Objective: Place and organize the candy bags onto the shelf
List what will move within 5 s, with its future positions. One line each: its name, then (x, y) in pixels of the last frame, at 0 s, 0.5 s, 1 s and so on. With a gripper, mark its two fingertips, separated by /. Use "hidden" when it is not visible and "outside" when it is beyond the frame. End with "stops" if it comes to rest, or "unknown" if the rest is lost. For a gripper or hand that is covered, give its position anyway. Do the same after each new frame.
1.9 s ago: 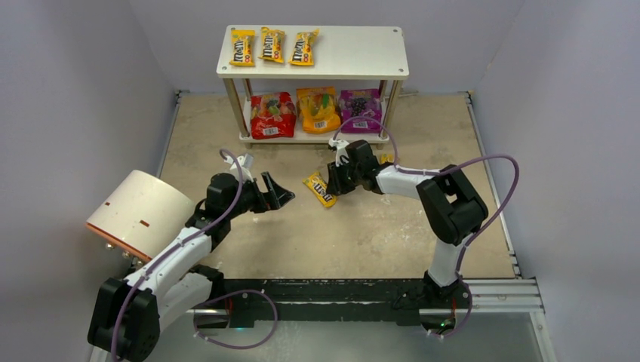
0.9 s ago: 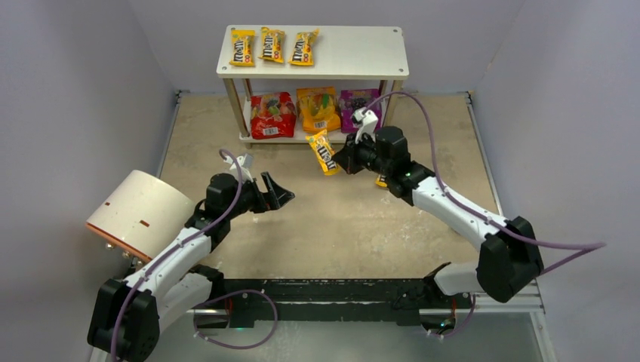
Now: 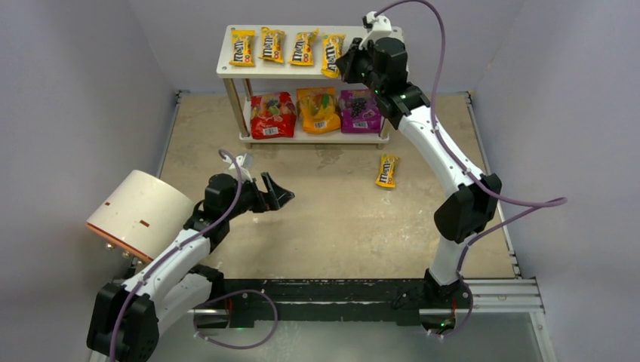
robot's right gripper: (337, 61)/(337, 61) (339, 56)/(339, 56) (333, 55)/(349, 55) (331, 57)/(355, 57) (329, 62)/(353, 60) (333, 62)/(357, 59) (337, 62)/(361, 59) (338, 63)/(363, 59) (340, 65)/(366, 60) (387, 131)/(419, 127) (380, 182)/(407, 186)

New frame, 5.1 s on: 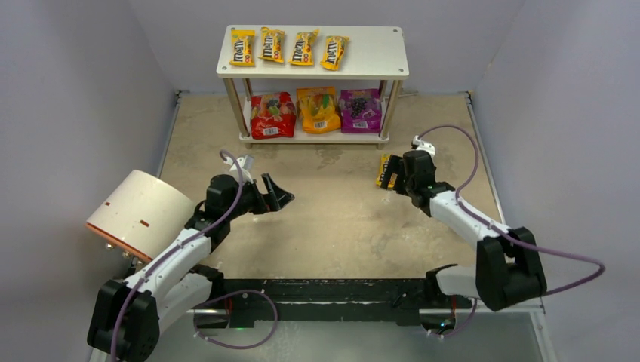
yellow M&M's candy bag: (386, 171) (386, 171) (388, 170) (392, 164) (394, 143) (390, 79) (381, 51) (376, 49) stops
robot's right gripper: (386, 179)/(411, 185) (392, 163)/(405, 168) (393, 165)/(396, 167) (399, 157)/(399, 157) (399, 141)/(399, 141) (398, 65)/(398, 65) (388, 43)/(388, 43) (382, 42)/(382, 42) (378, 39)/(384, 42) (370, 33)/(389, 41) (387, 72)/(413, 72)

